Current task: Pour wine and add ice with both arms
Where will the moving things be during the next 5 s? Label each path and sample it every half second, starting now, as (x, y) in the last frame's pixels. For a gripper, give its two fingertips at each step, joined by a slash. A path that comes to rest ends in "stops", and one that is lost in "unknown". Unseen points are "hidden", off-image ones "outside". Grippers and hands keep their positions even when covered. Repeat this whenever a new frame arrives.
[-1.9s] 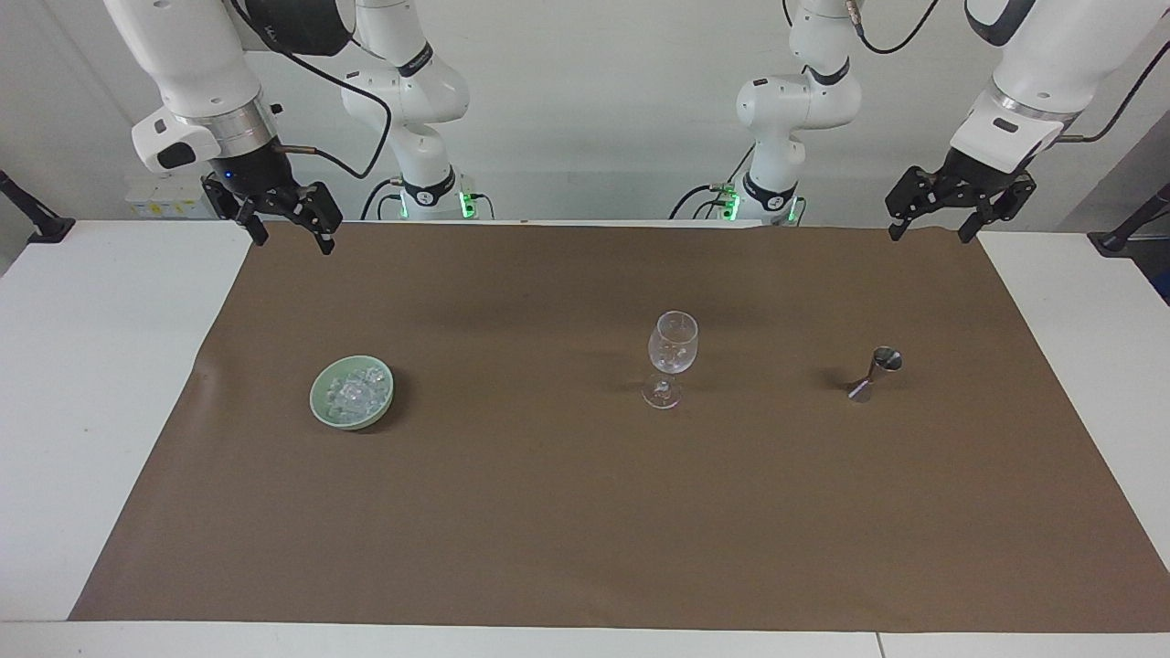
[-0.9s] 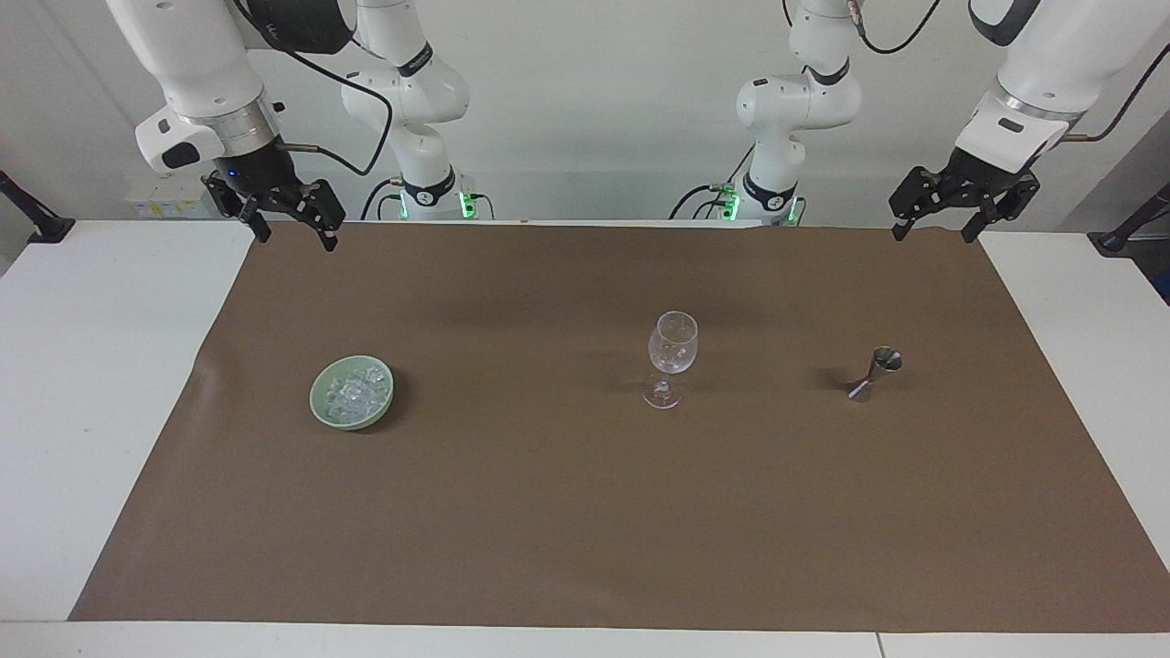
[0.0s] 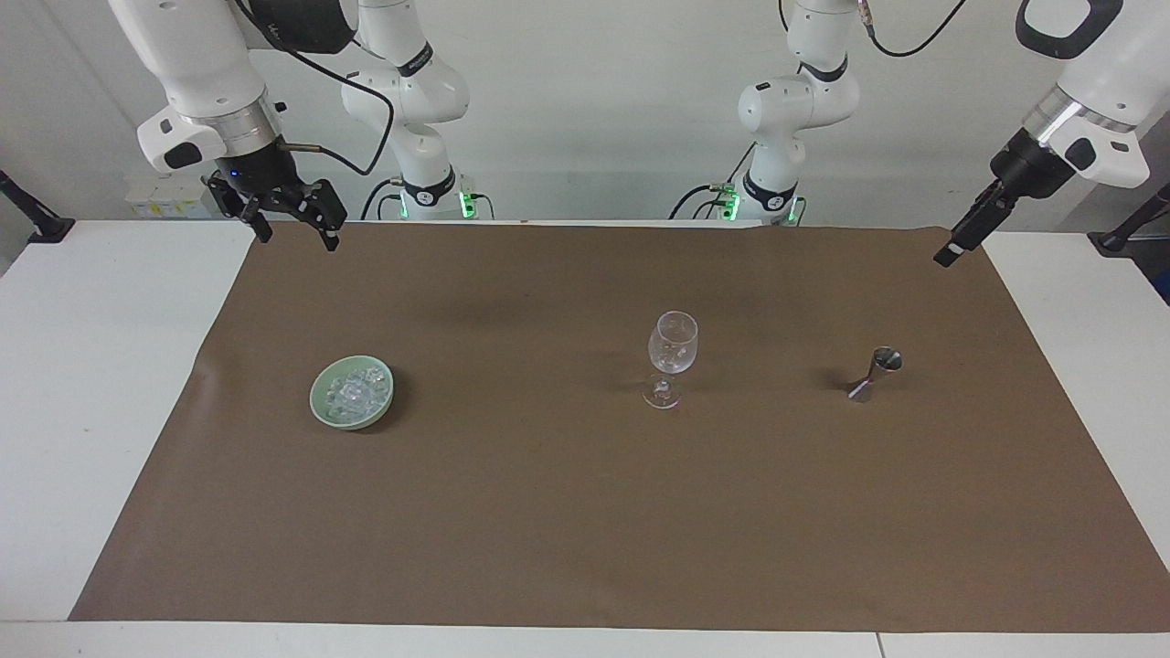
robot's left gripper: (949, 262)/(960, 236) (983, 259)/(966, 231) (997, 268)/(957, 239) (1009, 292)/(954, 261) (987, 318)/(934, 286) (957, 333)/(908, 302) (929, 353)/(883, 324) (919, 369)/(873, 341) (908, 378)/(862, 350) (903, 383)/(857, 355) (901, 384)/(856, 356)

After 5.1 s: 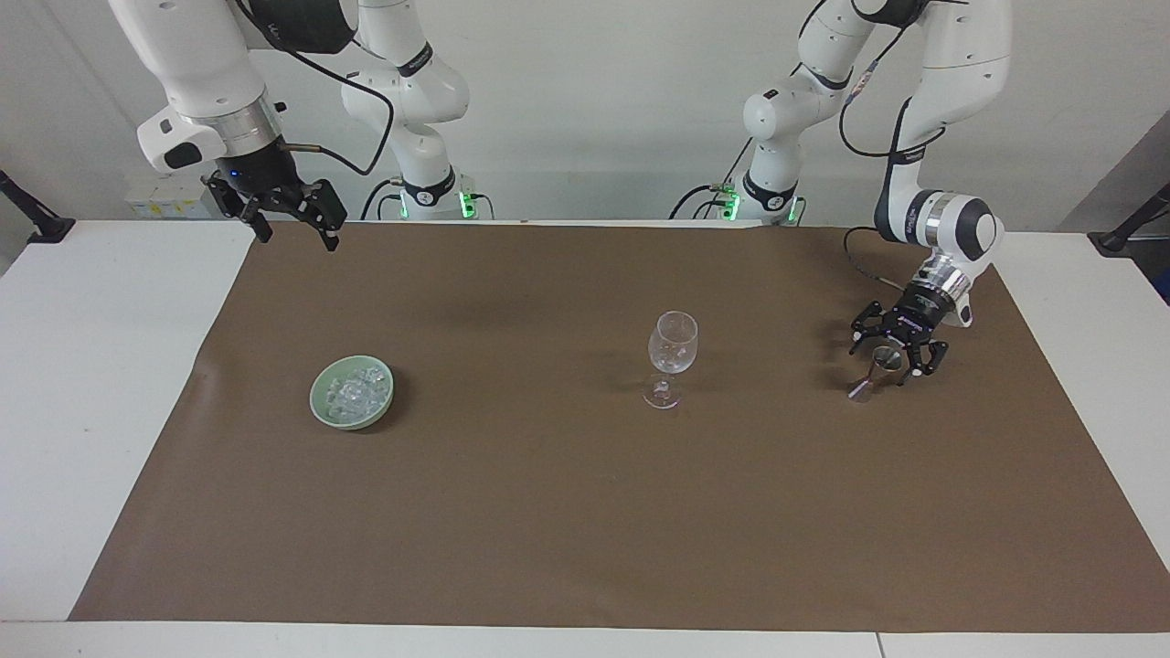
robot's left gripper: (901, 385)/(855, 356) (897, 389)/(852, 361) (899, 390)/(853, 362) (899, 391)/(852, 363) (892, 392)/(851, 368) (886, 392)/(856, 374) (884, 391)/(859, 377) (884, 390)/(862, 378) stops

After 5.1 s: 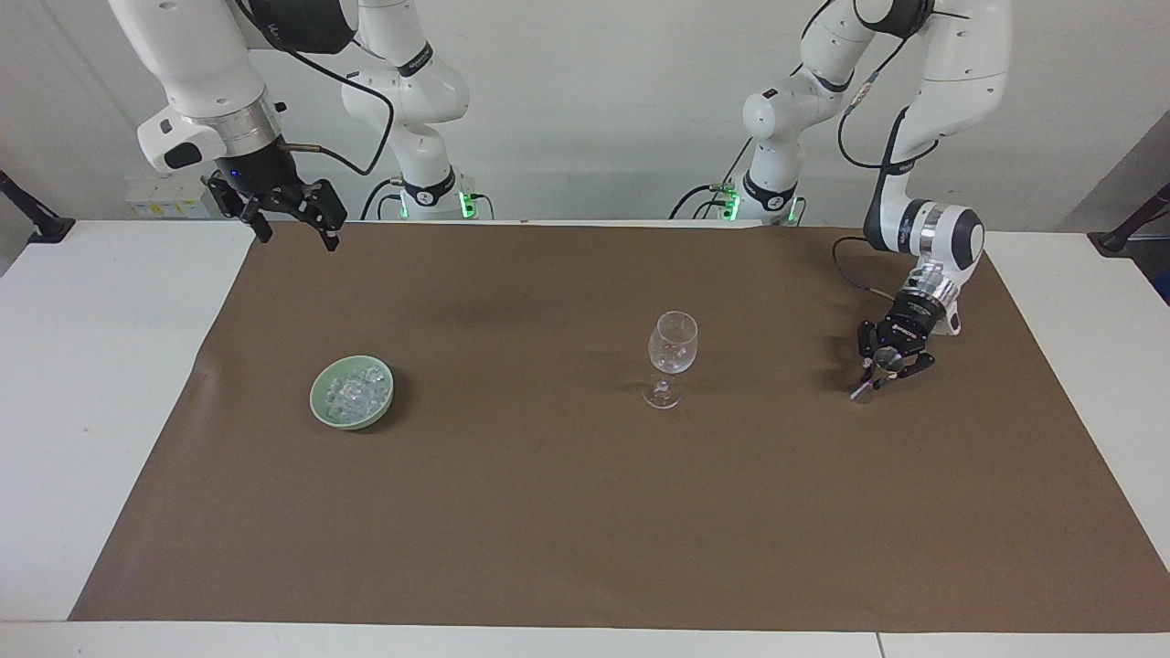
metal jigger: (876, 375) (874, 375) (863, 376) (808, 372) (774, 364) (747, 352) (732, 346) (726, 344) (724, 342) stops
robot's left gripper: (878, 388)/(867, 381) (878, 387)/(867, 381) (856, 395)/(845, 388) (812, 386)/(800, 380) (780, 379)/(768, 373) (756, 367)/(745, 362) (740, 361)/(729, 356) (734, 358)/(724, 354) (731, 355)/(723, 352) (730, 354)/(722, 351) (723, 348)/(716, 346)

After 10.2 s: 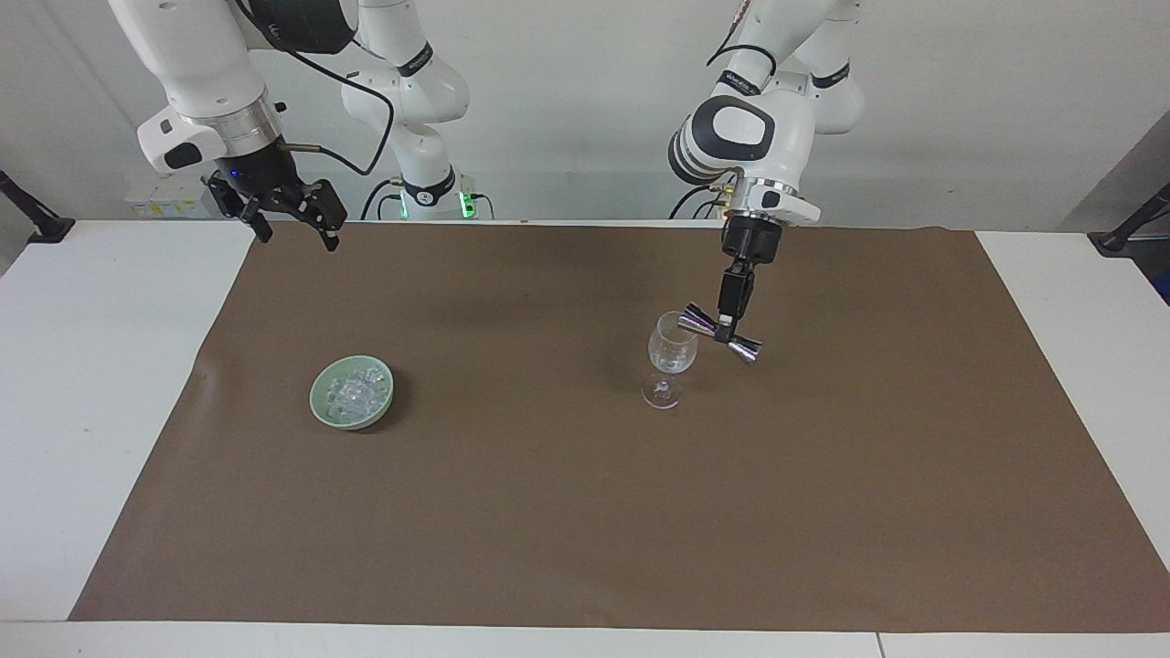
metal jigger: (720, 333) (720, 333) (739, 340) (795, 352) (878, 343) (911, 345) (930, 352) (923, 366) stops
robot's left gripper: (724, 342)/(725, 343) (724, 342)/(725, 342) (732, 344)/(732, 345) (801, 363)/(794, 363) (899, 356)/(885, 355) (928, 350)/(913, 349) (938, 363)/(924, 361) (934, 377)/(922, 374) (932, 381)/(920, 378) stops

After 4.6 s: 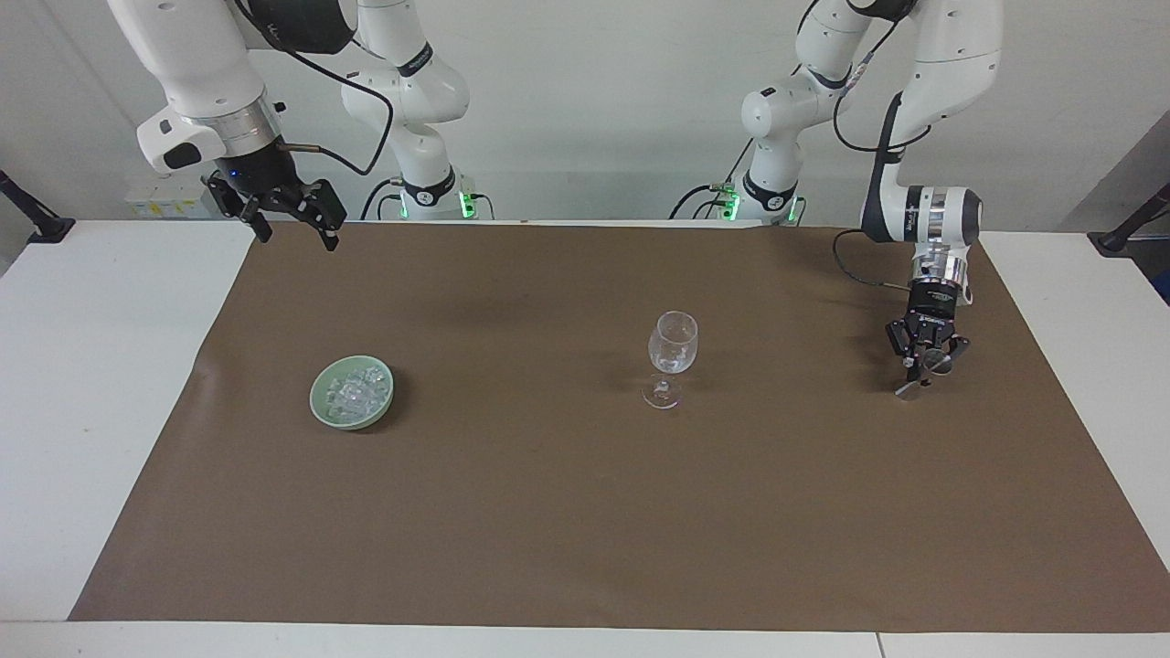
robot's left gripper: (928, 385)/(916, 382) (928, 385)/(916, 382) (926, 386)/(914, 383) (913, 386)/(902, 382) (909, 386)/(897, 382) (910, 387)/(897, 382) (918, 388)/(889, 378) (937, 385)/(885, 368) (943, 378)/(889, 361) (955, 371)/(897, 355) (947, 361)/(882, 346)

